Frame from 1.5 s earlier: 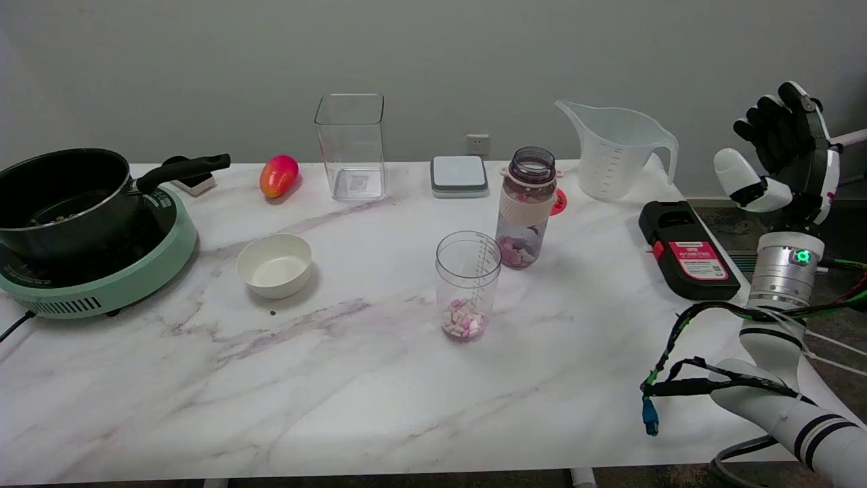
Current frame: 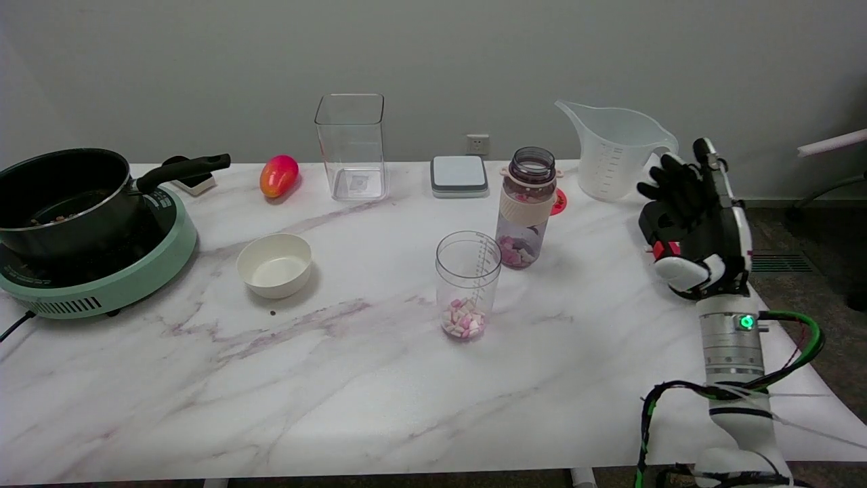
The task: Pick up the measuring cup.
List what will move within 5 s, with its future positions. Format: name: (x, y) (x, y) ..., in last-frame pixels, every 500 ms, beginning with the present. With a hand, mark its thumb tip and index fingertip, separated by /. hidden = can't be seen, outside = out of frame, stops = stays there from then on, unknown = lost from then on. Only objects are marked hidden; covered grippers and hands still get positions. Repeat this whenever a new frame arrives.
five-fingered robot hand: (660, 267)/(700, 141) (594, 301)/(628, 179) (543, 336)/(566, 218) (518, 361)/(532, 240) (512, 358)/(526, 237) (506, 347)/(515, 228) (499, 328)/(499, 225) (491, 319)/(486, 223) (487, 323)/(480, 225) stops

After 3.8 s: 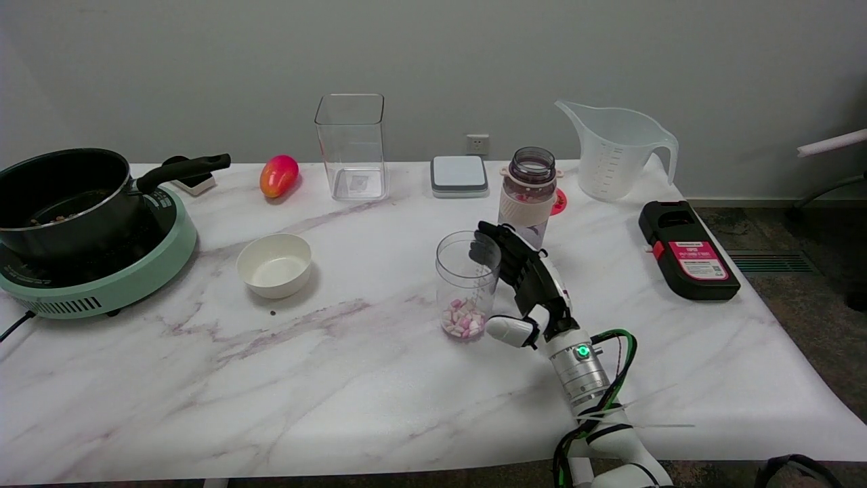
five-fingered robot hand: (488, 324)/(480, 224) (487, 322)/(480, 226) (486, 320)/(480, 229) (485, 319)/(480, 232) (487, 322)/(485, 220) (482, 324)/(484, 214) (477, 316)/(480, 211) (475, 323)/(473, 217) (455, 310)/(456, 235) (448, 305)/(454, 247) (456, 302)/(457, 251)

